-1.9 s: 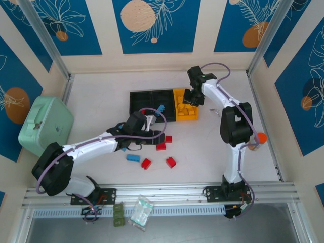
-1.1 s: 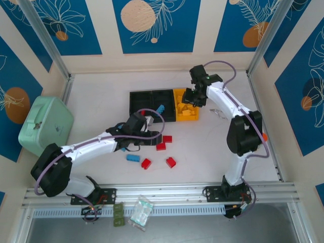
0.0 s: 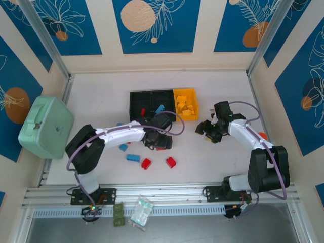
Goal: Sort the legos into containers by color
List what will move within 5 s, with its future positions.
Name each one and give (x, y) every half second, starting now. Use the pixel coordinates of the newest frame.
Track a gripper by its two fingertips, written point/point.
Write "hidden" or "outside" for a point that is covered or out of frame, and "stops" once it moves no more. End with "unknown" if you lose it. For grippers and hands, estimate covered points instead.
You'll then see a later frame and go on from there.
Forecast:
red lego brick: (161, 146) (161, 146) (158, 143) (148, 126) (141, 114) (141, 114) (140, 116) hidden (140, 116) (140, 116) hidden
robot's left gripper: (155, 145)/(168, 146) (157, 145)/(166, 147) (155, 142)/(163, 143) (140, 122)/(148, 123) (138, 108)/(145, 108) (136, 109)/(147, 110) (141, 117)/(152, 118) (156, 135)/(167, 136) (161, 137)/(173, 139) (164, 138)/(172, 139) (157, 130)/(165, 131)
robot's right gripper: (198, 133)/(207, 138) (199, 131)/(207, 136) (195, 133)/(203, 137) (181, 136)/(189, 140) (179, 137)/(187, 140) (179, 137)/(187, 140) (184, 133)/(193, 136) (192, 136)/(200, 141) (194, 136)/(202, 141) (195, 137)/(202, 143) (185, 138)/(193, 142)

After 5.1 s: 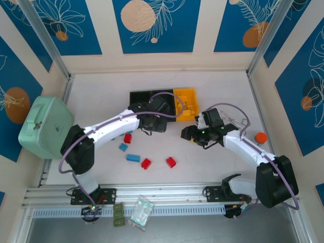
red lego brick: hidden (140, 109) (141, 106) hidden hidden (138, 103) (138, 103) hidden hidden hidden hidden
red lego brick: (128, 139) (128, 139) (128, 139) (128, 139) (128, 139) (128, 139) (128, 139) (133, 122) (137, 110) (139, 109) (137, 111)
robot's left gripper: (153, 126)/(162, 127) (139, 105)/(147, 105) (137, 101)/(145, 102) (135, 103)/(146, 104) (131, 115)/(142, 115) (123, 136)/(134, 136) (125, 137)/(132, 138) (129, 129)/(134, 130) (136, 106)/(141, 106) (134, 105)/(143, 106) (133, 110)/(142, 110)
robot's right gripper: (182, 137)/(190, 140) (176, 132)/(185, 135) (177, 132)/(185, 135) (177, 132)/(186, 135) (179, 132)/(187, 134) (173, 135)/(182, 137) stops

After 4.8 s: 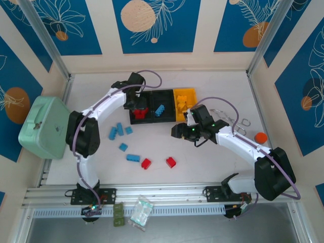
red lego brick: (146, 164) (146, 164) (146, 164) (146, 164) hidden hidden hidden (142, 105) (144, 105) hidden (144, 104)
robot's left gripper: (132, 107)/(142, 107) (139, 124)/(149, 126) (139, 151)/(148, 155) (141, 160)/(149, 165) (145, 161)/(148, 163) (143, 139)/(147, 141) (136, 107)/(140, 107) (140, 102)/(145, 102) (138, 101)/(146, 101) (142, 110)/(150, 111) (156, 138)/(166, 144)
robot's right gripper: (173, 134)/(181, 136) (179, 132)/(187, 135) (180, 140)/(188, 143) (181, 141)/(188, 145) (181, 142)/(188, 145) (180, 141)/(188, 144) (175, 142)/(183, 145) (175, 141)/(183, 144) (175, 140)/(183, 144) (180, 134)/(188, 138) (193, 132)/(200, 138)

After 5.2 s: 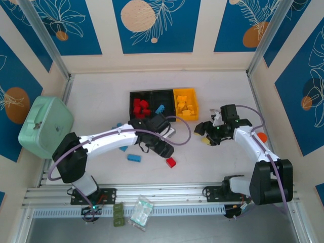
red lego brick: (171, 162) hidden hidden hidden hidden hidden (144, 100) stops
robot's left gripper: (160, 147)/(169, 154) (164, 158)/(174, 167) (168, 159)/(173, 164) (162, 142)/(167, 146) (145, 111)/(151, 113) (137, 99)/(143, 100) (139, 97)/(146, 98) (137, 97)/(147, 98) (123, 112)/(134, 112) (115, 135)/(126, 134) (119, 147)/(131, 147)
robot's right gripper: (195, 133)/(202, 140) (198, 137)/(205, 144) (198, 137)/(205, 144) (191, 139)/(198, 146) (181, 134)/(188, 139) (181, 134)/(188, 139) (181, 134)/(189, 139) (181, 134)/(188, 139) (174, 132)/(182, 135) (166, 132)/(174, 134) (166, 133)/(174, 135)

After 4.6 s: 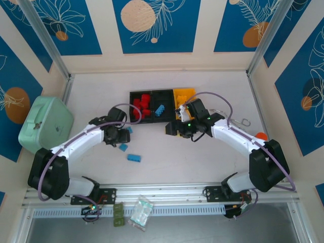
small blue lego brick: (123, 147) hidden hidden hidden hidden (163, 111) (166, 111) stops
robot's left gripper: (115, 140)/(126, 139) (119, 147)/(130, 148) (123, 147)/(128, 147) (129, 133)/(134, 133) (153, 115)/(158, 115) (161, 109)/(167, 110) (159, 110)/(167, 111) (144, 121)/(153, 122) (131, 147)/(146, 150) (127, 156)/(141, 158) (134, 151)/(144, 152)
robot's right gripper: (166, 133)/(174, 134) (166, 133)/(174, 135) (166, 133)/(174, 134) (174, 129)/(182, 132) (187, 127)/(196, 131) (188, 131)/(197, 134) (187, 131)/(196, 135) (174, 130)/(183, 131) (174, 132)/(183, 132) stops

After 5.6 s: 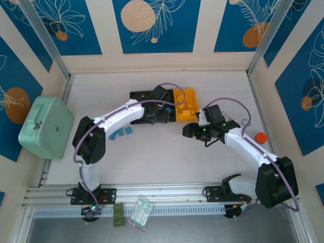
long blue lego brick: (113, 133) hidden hidden hidden (113, 133) (113, 133) (112, 134) (111, 133) (129, 120) (154, 106) (159, 103)
robot's left gripper: (153, 118)/(163, 119) (160, 102)/(169, 104) (159, 100)/(171, 102) (153, 101)/(165, 103) (120, 119)/(132, 119) (105, 132)/(115, 130) (106, 134)/(115, 133) (109, 134)/(112, 133) (125, 121)/(128, 121) (155, 103)/(159, 103) (157, 97)/(163, 98)
robot's right gripper: (184, 134)/(194, 136) (184, 135)/(194, 137) (185, 134)/(194, 137) (183, 136)/(192, 138) (171, 136)/(180, 136) (167, 139)/(176, 138) (167, 139)/(176, 138) (167, 138)/(176, 138) (174, 132)/(183, 133) (183, 131)/(192, 133) (185, 132)/(194, 134)

